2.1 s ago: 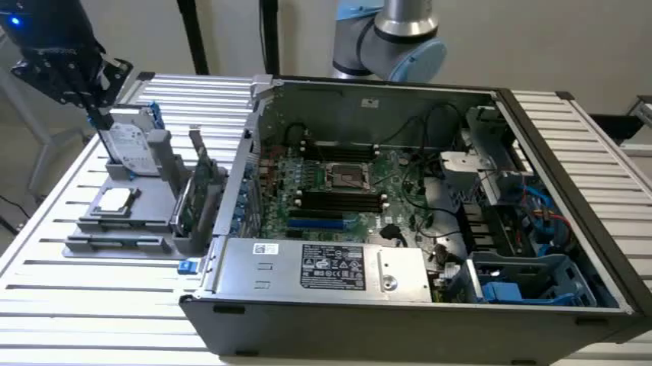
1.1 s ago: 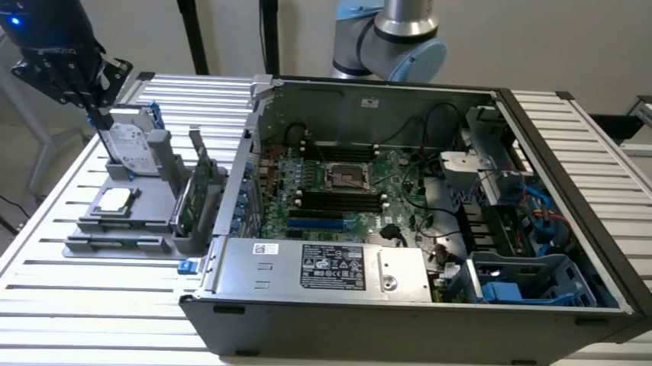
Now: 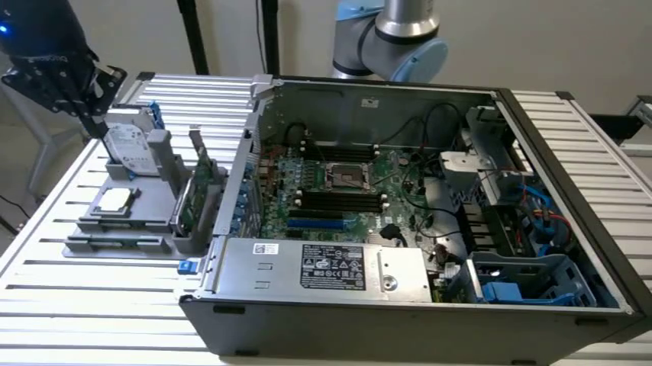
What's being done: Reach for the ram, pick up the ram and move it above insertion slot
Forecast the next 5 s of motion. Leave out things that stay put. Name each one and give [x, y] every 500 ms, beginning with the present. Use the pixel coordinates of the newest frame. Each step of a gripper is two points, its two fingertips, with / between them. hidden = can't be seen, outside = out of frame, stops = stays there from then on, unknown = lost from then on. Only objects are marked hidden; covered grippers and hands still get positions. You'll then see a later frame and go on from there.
gripper: [100, 135]/[100, 135] [93, 145]/[93, 145] [87, 153]/[86, 153] [80, 158]/[80, 158] stops

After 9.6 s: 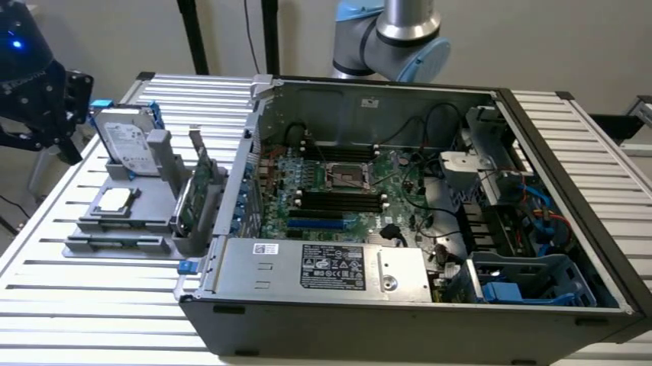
gripper: [73, 160]/[72, 160] [72, 160]/[72, 161] [72, 161]/[72, 161] [73, 161]/[73, 162] [75, 162]/[75, 162] [76, 162]/[76, 162] [80, 157]/[71, 168] [84, 157]/[70, 176] [86, 164]/[72, 183] [89, 170]/[75, 189] [91, 175]/[78, 194]

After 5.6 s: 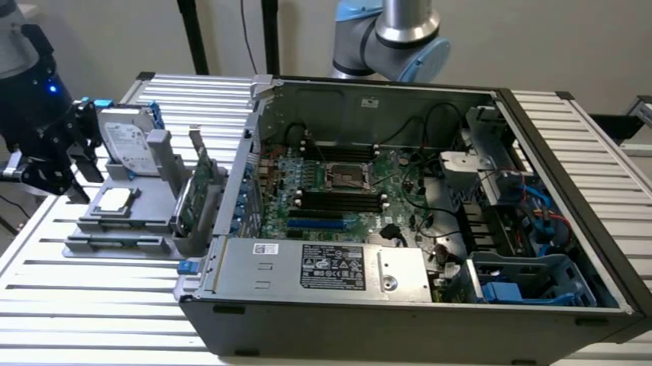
gripper: [95, 182]/[82, 200] [98, 186]/[85, 205] [100, 191]/[88, 210] [103, 196]/[91, 214] [105, 201]/[93, 220] [107, 206]/[95, 225] [109, 211]/[98, 230] [111, 216]/[100, 234] [113, 220]/[102, 239] [115, 224]/[105, 243] [118, 228]/[108, 246]

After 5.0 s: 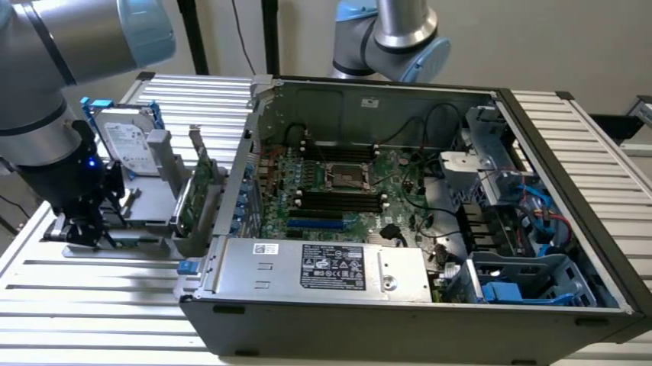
green RAM stick: [117, 243] [117, 243] [117, 243] [117, 243] [117, 243] [117, 242] [117, 242] [116, 241] [116, 240] [114, 234] [109, 225]
gripper: [118, 228]/[108, 246] [121, 231]/[112, 249] [123, 233]/[114, 251] [124, 233]/[116, 251] [125, 233]/[118, 251] [125, 236]/[119, 249] [123, 241]/[121, 244] [122, 241]/[121, 243] [120, 239]/[120, 241] [118, 235]/[118, 237] [113, 226]/[112, 228]

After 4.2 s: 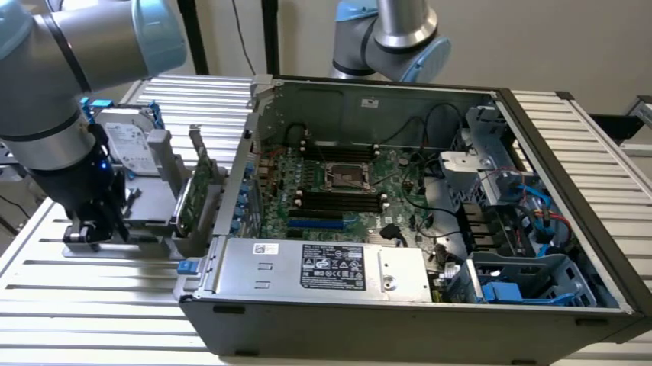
green RAM stick: [116, 240] [112, 231] [108, 222] [103, 213] [101, 203] [105, 191] [109, 178] [111, 166] [117, 154] [126, 146] [142, 143]
gripper: [120, 238]/[119, 240] [117, 232]/[116, 234] [111, 223]/[110, 225] [106, 213]/[105, 215] [107, 203]/[106, 205] [112, 191]/[112, 193] [118, 179]/[117, 181] [123, 166]/[122, 168] [127, 152]/[126, 154] [136, 143]/[135, 145] [153, 140]/[152, 142]

